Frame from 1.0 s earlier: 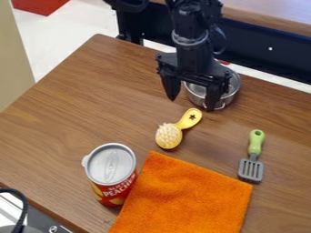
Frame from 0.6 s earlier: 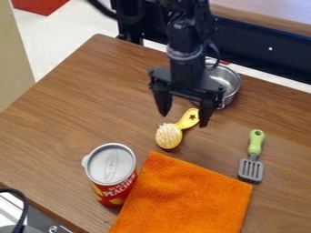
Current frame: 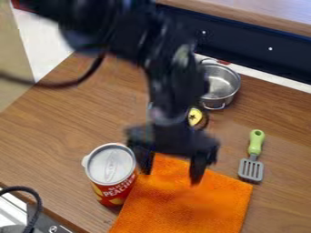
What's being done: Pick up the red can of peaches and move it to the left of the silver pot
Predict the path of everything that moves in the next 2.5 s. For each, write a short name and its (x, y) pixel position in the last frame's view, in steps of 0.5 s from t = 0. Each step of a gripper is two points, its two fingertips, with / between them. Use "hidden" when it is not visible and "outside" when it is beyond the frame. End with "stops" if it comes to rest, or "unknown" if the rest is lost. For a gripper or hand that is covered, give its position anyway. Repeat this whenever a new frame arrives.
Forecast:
red can of peaches: (111, 174) (111, 174) (112, 168) (115, 149) (123, 116) (133, 92)
black robot gripper: (147, 174)/(195, 184) (109, 210)/(159, 214) (87, 194)/(134, 196) (87, 170)/(131, 171) (98, 131)/(137, 134) (111, 104)/(146, 105)

